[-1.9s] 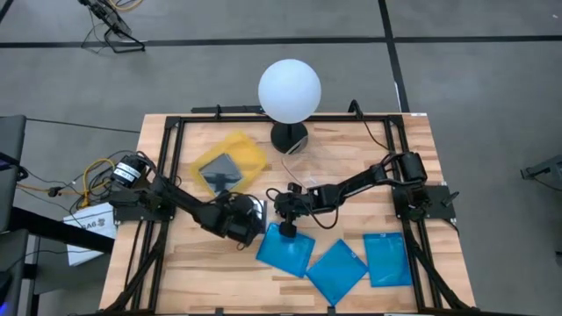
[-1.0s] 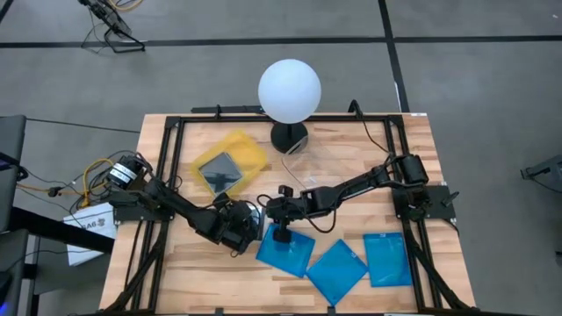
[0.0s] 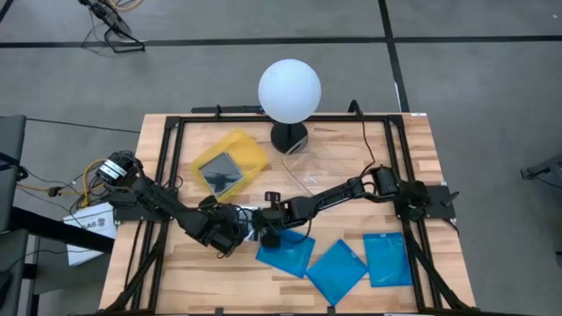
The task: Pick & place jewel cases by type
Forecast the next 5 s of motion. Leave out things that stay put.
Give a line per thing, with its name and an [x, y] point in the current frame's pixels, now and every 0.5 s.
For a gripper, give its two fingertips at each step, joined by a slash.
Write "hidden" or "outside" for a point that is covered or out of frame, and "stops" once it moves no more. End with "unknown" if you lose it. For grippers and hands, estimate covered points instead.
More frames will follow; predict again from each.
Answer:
gray jewel case with yellow emblem: [252, 223] [254, 218] [257, 214] [259, 209] [257, 211] [256, 213] [254, 214] stops
robot's left gripper: [227, 214]/[232, 222] [227, 216]/[232, 224] [231, 215]/[237, 223] [233, 215]/[238, 223] [234, 215]/[239, 222] [237, 220]/[243, 227] [234, 218]/[241, 224] [235, 217]/[242, 223] stops
robot's right gripper: [262, 223]/[262, 223] [259, 226]/[259, 226] [250, 229]/[250, 229] [244, 229]/[244, 229] [260, 211]/[260, 211] [279, 197]/[279, 197] [278, 199]/[278, 199] [273, 205]/[273, 205] [271, 209]/[271, 209] [269, 209]/[269, 209] [252, 213]/[252, 213]

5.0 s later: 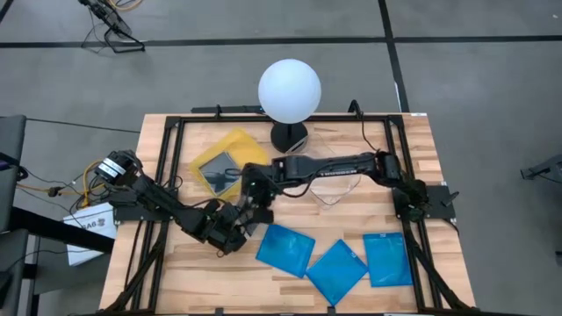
gray jewel case with yellow emblem: [250, 215] [250, 221] [252, 222] [254, 223] [256, 225] [258, 227] [259, 226] [245, 205] [234, 180] [227, 170] [224, 170]
blue plastic case: [285, 250] [289, 251] [291, 252] [293, 253] [293, 253] [296, 254] stops
robot's left gripper: [237, 214]/[243, 221] [240, 203]/[246, 210] [241, 204]/[247, 211] [241, 204]/[247, 211] [249, 203]/[255, 211] [252, 206]/[258, 214] [252, 204]/[258, 212] [239, 184]/[243, 189] [230, 159]/[233, 163] [223, 144]/[226, 147] [218, 147]/[221, 150]
robot's right gripper: [253, 211]/[253, 211] [248, 223]/[248, 223] [251, 223]/[251, 223] [254, 224]/[253, 219] [256, 225]/[256, 219] [256, 225]/[256, 220] [255, 224]/[254, 218] [241, 204]/[240, 198] [230, 178]/[229, 172] [220, 158]/[220, 152] [218, 159]/[217, 155]

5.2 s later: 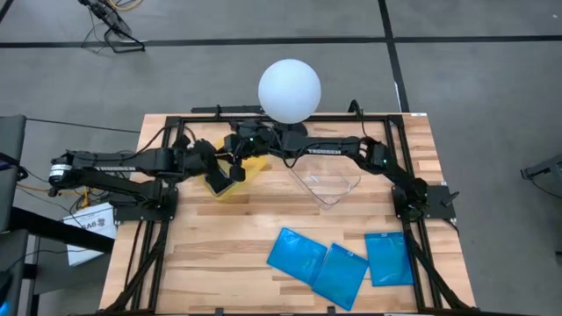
gray jewel case with yellow emblem: [223, 171] [224, 173] [224, 173] [224, 173] [219, 175] [213, 178] [208, 180] stops
gray jewel case: [220, 174] [220, 174] [220, 174] [220, 174] [217, 175] [214, 177] [211, 178] stops
yellow plastic tray: [228, 165] [229, 165] [230, 165] [230, 165] [227, 167] [224, 169] [221, 170] stops
robot's left gripper: [211, 151]/[214, 154] [213, 156]/[216, 158] [213, 153]/[215, 155] [212, 152]/[214, 154] [212, 151]/[214, 153] [216, 157]/[216, 159] [214, 155]/[214, 158] [214, 160]/[214, 163] [209, 164]/[208, 167] [207, 169]/[206, 172] [206, 175]/[204, 177]
robot's right gripper: [213, 163]/[213, 160] [216, 167]/[216, 165] [217, 163]/[217, 163] [216, 163]/[217, 163] [216, 164]/[216, 164] [215, 170]/[215, 170] [208, 171]/[208, 171] [208, 166]/[208, 166] [206, 163]/[206, 163] [207, 167]/[207, 167] [209, 178]/[209, 178]

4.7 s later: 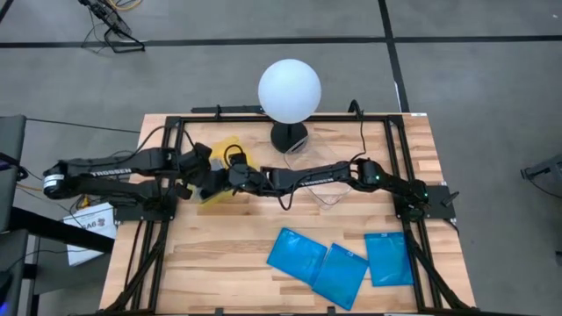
gray jewel case with yellow emblem: [208, 180] [209, 180] [212, 178] [215, 176] [215, 176] [215, 176] [218, 176] [220, 175] [223, 174] [225, 172] [228, 171]
robot's left gripper: [205, 173]/[204, 176] [206, 177]/[205, 179] [207, 178]/[206, 180] [209, 174]/[209, 176] [210, 160]/[210, 162] [216, 163]/[218, 164] [203, 174]/[212, 176] [206, 177]/[217, 177] [209, 180]/[219, 179] [218, 179]/[227, 176] [226, 177]/[235, 174]
robot's right gripper: [209, 172]/[209, 172] [209, 186]/[210, 186] [213, 213]/[213, 213] [225, 208]/[225, 207] [238, 205]/[238, 205] [253, 199]/[253, 199] [274, 208]/[274, 208] [286, 206]/[286, 206] [297, 203]/[297, 202] stops

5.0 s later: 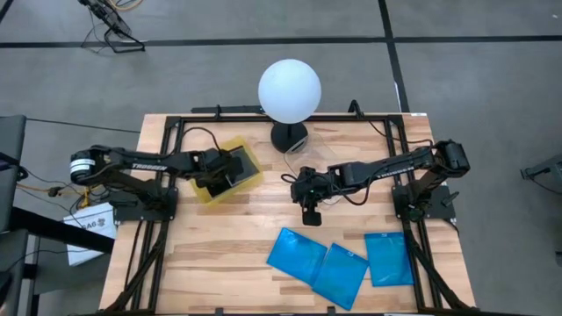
gray jewel case with yellow emblem: [228, 171] [230, 168] [230, 165] [222, 167] [214, 168] [206, 169] stops
gray jewel case: [220, 176] [222, 174] [224, 171] [218, 172] [213, 172] [208, 172] [205, 172] [205, 172] [205, 172] hidden hidden
robot's left gripper: [226, 177]/[235, 174] [232, 171]/[234, 170] [229, 168]/[230, 168] [217, 172]/[218, 172] [207, 171]/[208, 170] [199, 176]/[201, 175] [189, 171]/[190, 171] [189, 174]/[191, 173] [186, 174]/[191, 173] [184, 175]/[191, 174] [207, 170]/[212, 171]

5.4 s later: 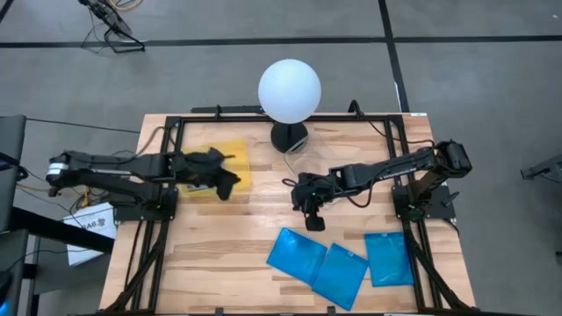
blue plastic case: [297, 256] [297, 256] [297, 256] [297, 256] [297, 256] [297, 256] [297, 256] [297, 256] [277, 255] [272, 243] [270, 239]
robot's left gripper: [238, 177]/[241, 180] [258, 197]/[260, 202] [273, 205]/[274, 211] [286, 216]/[288, 222] [287, 230]/[289, 237] [278, 265]/[281, 269] [274, 274]/[278, 278] [269, 274]/[273, 278] [262, 282]/[266, 286] [251, 274]/[255, 278] [260, 275]/[264, 278]
robot's right gripper: [294, 211]/[294, 211] [307, 219]/[307, 219] [327, 211]/[327, 211] [334, 219]/[334, 219] [336, 229]/[336, 228] [329, 230]/[329, 230] [321, 241]/[321, 241] [317, 257]/[317, 257] [293, 248]/[293, 248] [284, 231]/[284, 231] [276, 219]/[276, 219]

